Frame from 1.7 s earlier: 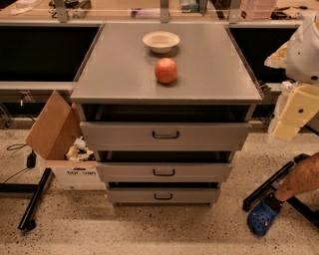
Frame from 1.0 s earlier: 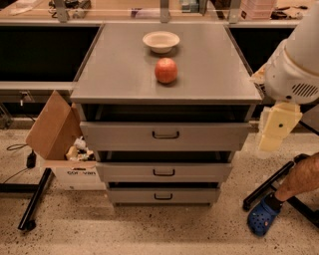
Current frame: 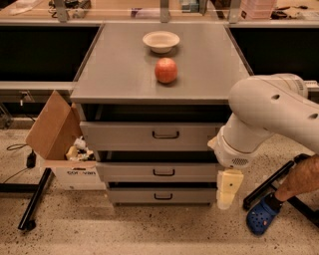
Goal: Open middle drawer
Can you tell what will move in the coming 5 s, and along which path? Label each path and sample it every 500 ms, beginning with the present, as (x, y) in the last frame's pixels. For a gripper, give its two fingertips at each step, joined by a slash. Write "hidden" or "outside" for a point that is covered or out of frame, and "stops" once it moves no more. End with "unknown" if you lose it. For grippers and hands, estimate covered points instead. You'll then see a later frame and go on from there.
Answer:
robot gripper: (208, 144)/(223, 207) (205, 154)/(218, 212) (202, 163)/(213, 217) (200, 169)/(208, 219) (198, 168)/(205, 217) (195, 165)/(203, 211) (193, 160)/(201, 204) (192, 158)/(197, 197) (191, 160)/(193, 191) (191, 163)/(192, 186) (191, 166)/(191, 180)

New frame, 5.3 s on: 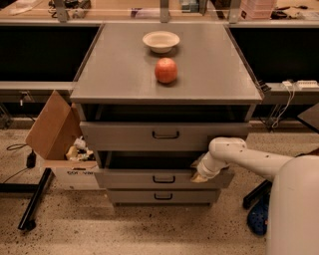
grey drawer with black handle: (164, 172) (164, 172) (164, 173) (164, 173) (164, 173) (164, 174) (164, 176) (164, 178) stops
robot gripper: (191, 166)/(191, 180) (191, 166)/(191, 180) (191, 167)/(192, 187) (192, 159)/(196, 195) (191, 159)/(198, 200) (189, 167)/(199, 205) (189, 173)/(194, 199) (190, 177)/(193, 194) (192, 181)/(194, 196) (192, 181)/(194, 196) (192, 183)/(195, 202)

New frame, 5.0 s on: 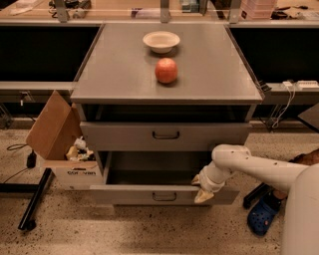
grey drawer with black handle: (164, 180) (164, 180) (164, 180) (164, 182) (164, 183) (164, 185) (164, 186) (164, 187) (165, 188) (165, 190) (165, 191)
robot gripper: (192, 183)/(195, 202) (190, 180)/(204, 220) (185, 183)/(205, 228) (184, 186)/(200, 224) (183, 189)/(193, 213) (183, 192)/(190, 207) (184, 195)/(190, 209) (186, 197)/(192, 210) (187, 199)/(193, 213) (189, 202)/(195, 216) (190, 204)/(196, 219)

